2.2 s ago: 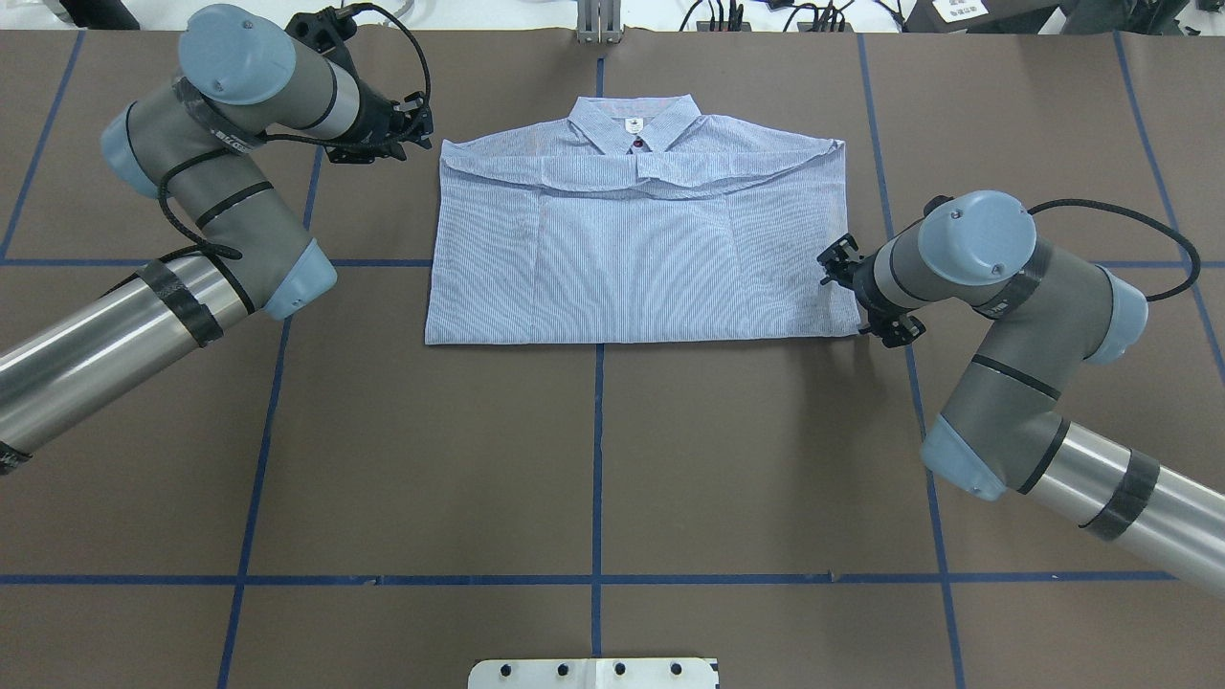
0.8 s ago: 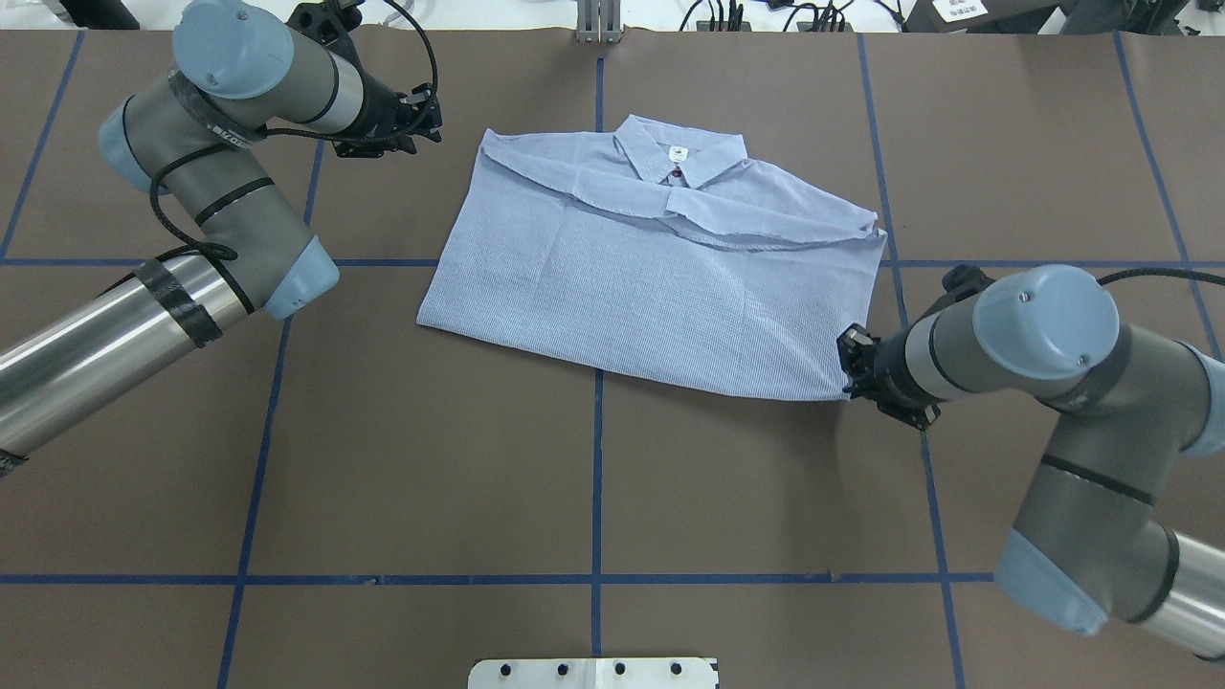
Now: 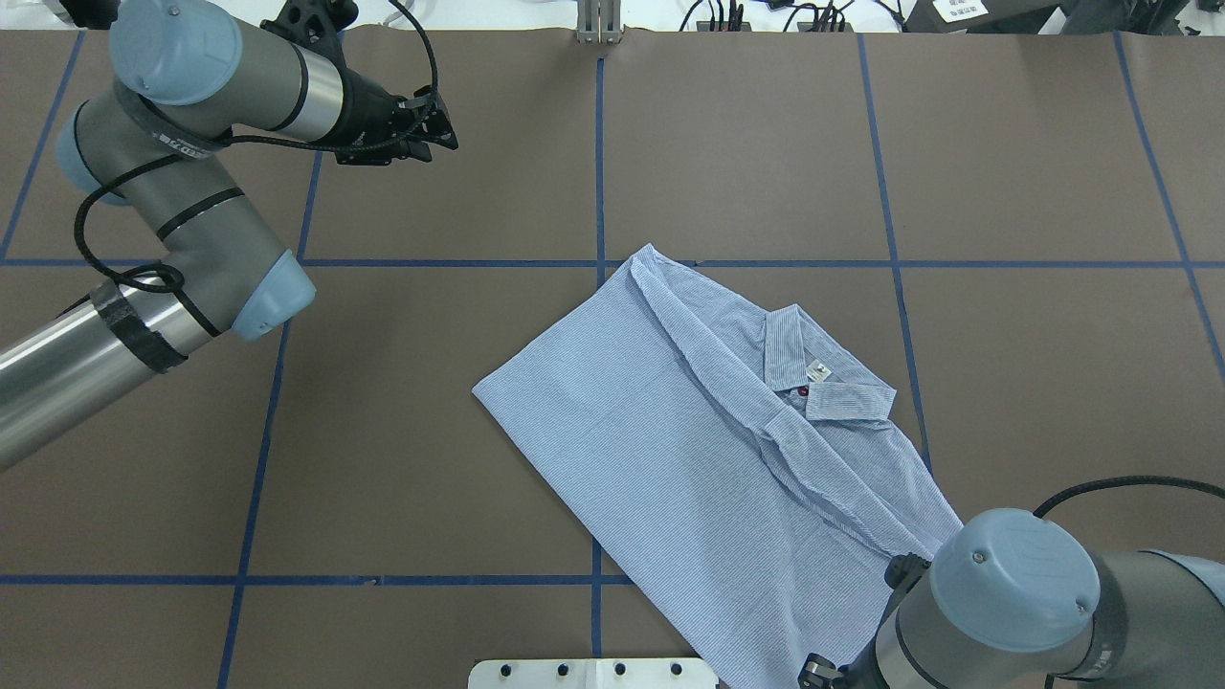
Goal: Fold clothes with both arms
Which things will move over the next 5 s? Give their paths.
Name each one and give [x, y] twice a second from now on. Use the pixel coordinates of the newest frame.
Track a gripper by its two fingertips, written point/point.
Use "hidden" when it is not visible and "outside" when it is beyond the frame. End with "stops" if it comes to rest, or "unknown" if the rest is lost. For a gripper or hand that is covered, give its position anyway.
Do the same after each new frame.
light blue striped shirt: [729, 478] [729, 478] [729, 478] [729, 478] [729, 478] [729, 478] [729, 475] [697, 448] [609, 382] [569, 332] [569, 333]
robot's left gripper: [431, 156]/[454, 145] [424, 233]/[454, 219] [455, 344]/[487, 324] [477, 394]/[509, 374] [481, 403]/[511, 384] [482, 405]/[509, 389] [492, 395]/[492, 395] [473, 351]/[474, 350] [442, 201]/[443, 200] [439, 111]/[448, 108] [399, 99]/[428, 88]
robot's right gripper: outside [802, 536]/[865, 592] [846, 291]/[912, 338] [874, 236]/[941, 273] [876, 233]/[942, 269] [875, 230]/[940, 267] [875, 231]/[940, 267] [871, 229]/[936, 266] [865, 225]/[929, 264] [835, 215]/[899, 254] [734, 254]/[801, 289]

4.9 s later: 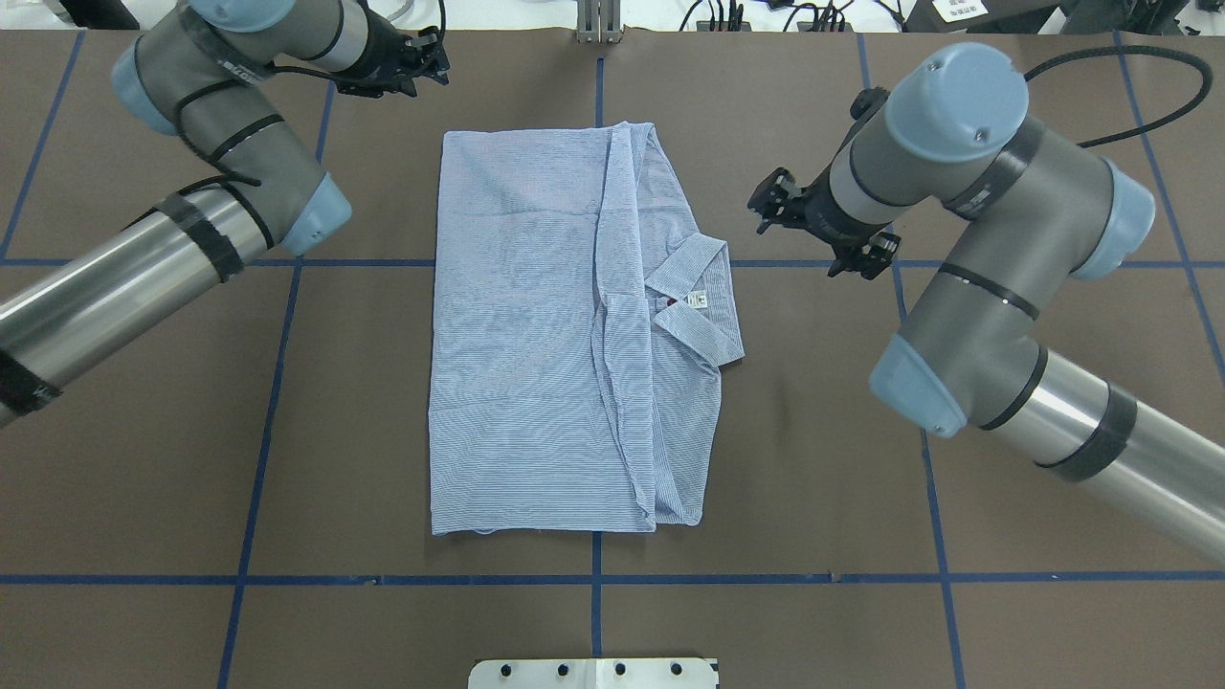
robot's left gripper: [415, 92]/[444, 81] [356, 117]/[385, 105] [323, 136]/[352, 125] [317, 146]/[346, 135] [316, 147]/[348, 135] [317, 148]/[349, 135] [319, 149]/[352, 136] [320, 150]/[353, 137] [316, 152]/[349, 139] [309, 159]/[341, 146] [310, 161]/[342, 148]
robot's right gripper: [767, 230]/[832, 268] [663, 338]/[734, 362] [631, 446]/[706, 445] [626, 494]/[698, 475] [637, 505]/[707, 479] [684, 496]/[752, 467] [717, 489]/[786, 460] [743, 472]/[815, 444] [678, 431]/[749, 405] [659, 408]/[727, 384] [694, 388]/[760, 362]

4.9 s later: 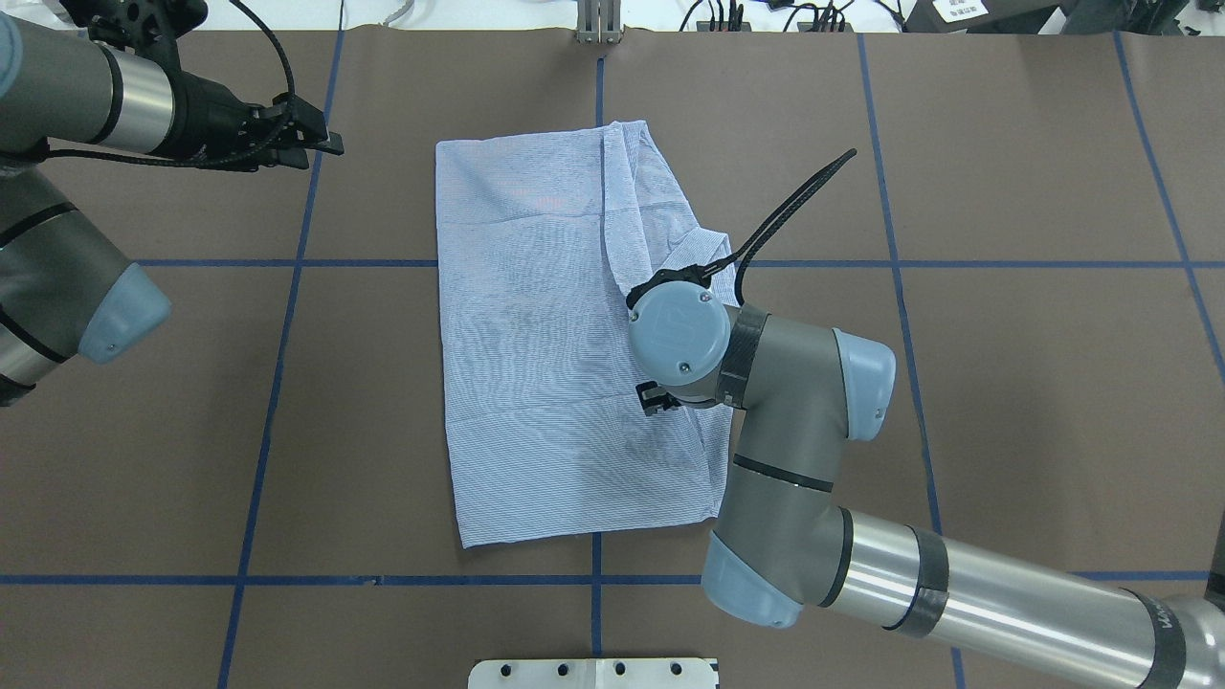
robot's left gripper: [309, 160]/[342, 147] [311, 160]/[343, 147] [314, 157]/[347, 144] [323, 163]/[355, 150] [327, 164]/[360, 152] [334, 161]/[366, 149] [343, 162]/[374, 150] [343, 161]/[375, 150] [339, 165]/[370, 153] [331, 170]/[362, 159] [329, 177]/[361, 165]
robot's right gripper: [676, 400]/[743, 375] [742, 367]/[808, 340] [738, 341]/[808, 316] [702, 329]/[777, 331] [671, 330]/[733, 371] [698, 352]/[744, 411] [694, 424]/[731, 487] [692, 471]/[730, 529] [696, 488]/[725, 530] [707, 499]/[714, 508] [714, 501]/[716, 503]

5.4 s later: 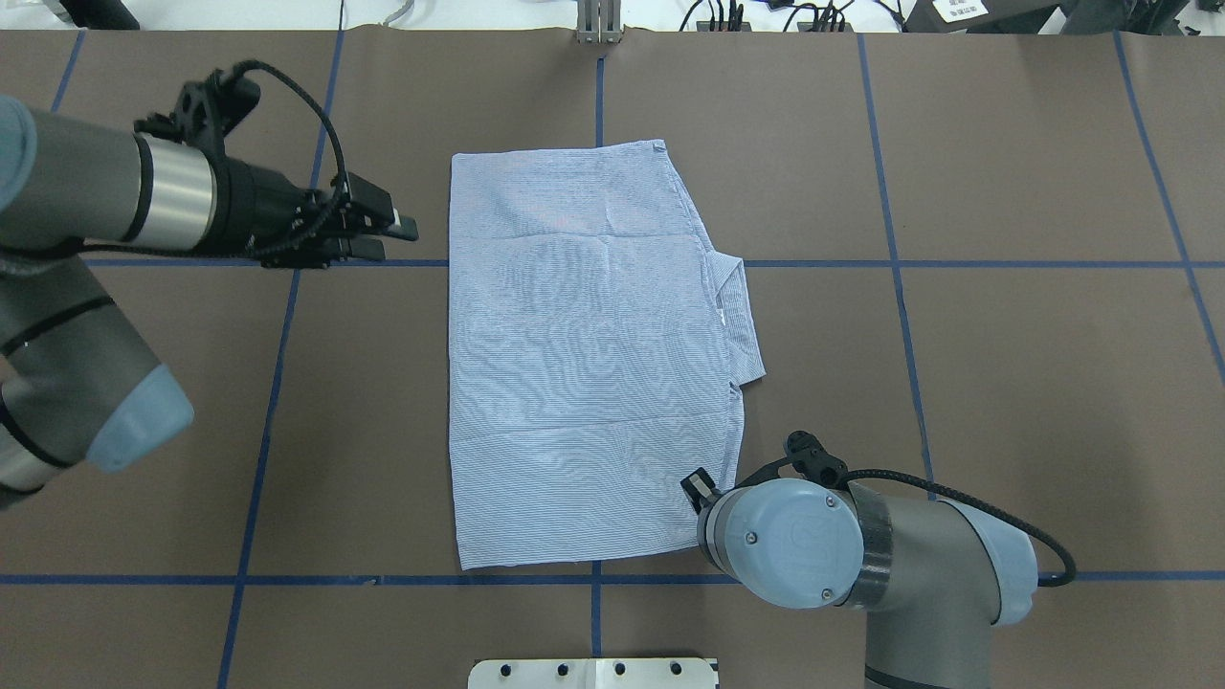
light blue striped shirt: [591, 358] [593, 365] [595, 372] [597, 375] [597, 375] [597, 375] [597, 375] [599, 349] [599, 314] [594, 287] [583, 271]
robot's left gripper: [382, 251]/[413, 232] [440, 455]/[471, 425] [443, 582]/[472, 550] [437, 594]/[466, 563] [451, 596]/[479, 567] [468, 583]/[474, 576] [479, 574]/[479, 573] [477, 510]/[477, 510] [483, 367]/[483, 367] [467, 265]/[467, 264] [463, 200]/[463, 199]
robot's right gripper: [713, 524]/[715, 526] [709, 542]/[711, 544] [707, 550]/[709, 552] [711, 550]/[712, 552] [712, 550]/[714, 552] [713, 550]/[714, 552] [714, 545]/[716, 547] [720, 486]/[721, 488] [708, 356]/[710, 358] [698, 269]/[700, 271] [679, 207]/[680, 208]

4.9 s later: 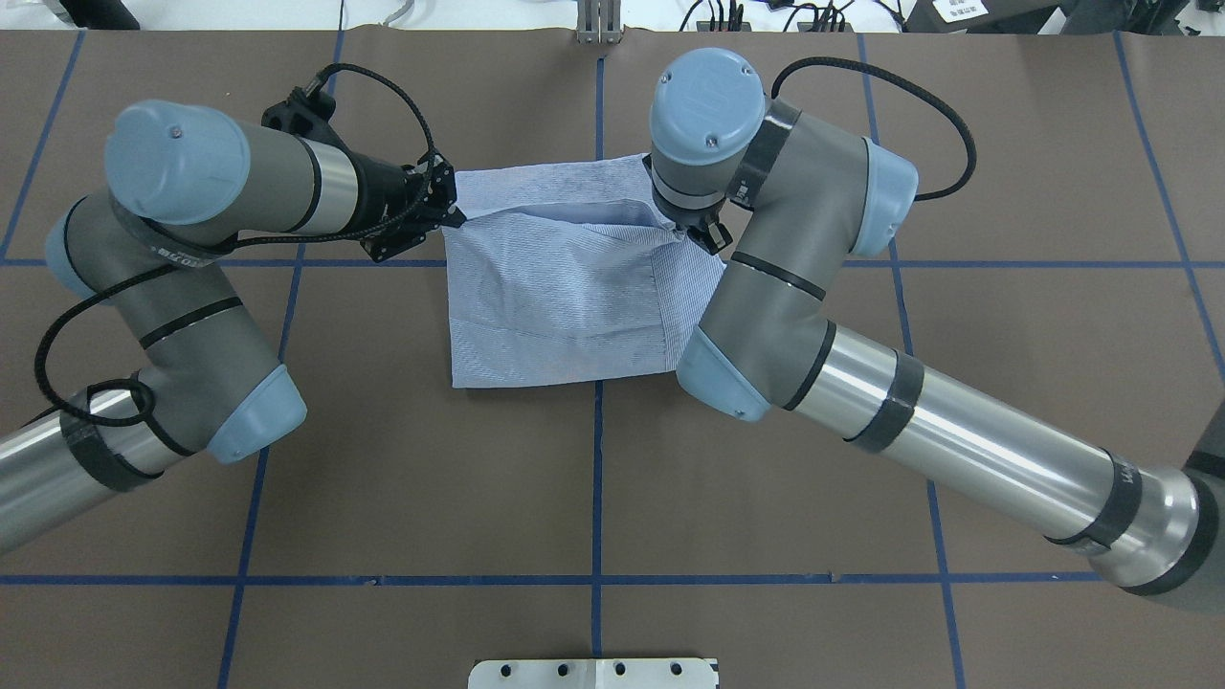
light blue striped shirt: [584, 278] [580, 255] [583, 236] [586, 226] [587, 223] stops
robot's left gripper: [460, 218]/[460, 217] [467, 175]/[468, 175] [470, 161]/[471, 160] [477, 154]/[478, 153] [477, 149]/[478, 149] [443, 131]/[466, 108] [375, 113]/[400, 92] [234, 109]/[262, 102] [97, 84]/[130, 91] outside/[16, 129] outside
robot's right gripper: [682, 222]/[683, 224] [676, 186]/[677, 187] [680, 167]/[682, 168] [684, 164]/[686, 165] [682, 155]/[685, 157] [679, 103]/[709, 129] [751, 59]/[805, 96] [899, 96]/[963, 117] [1053, 136]/[1123, 144] [1185, 210]/outside outside

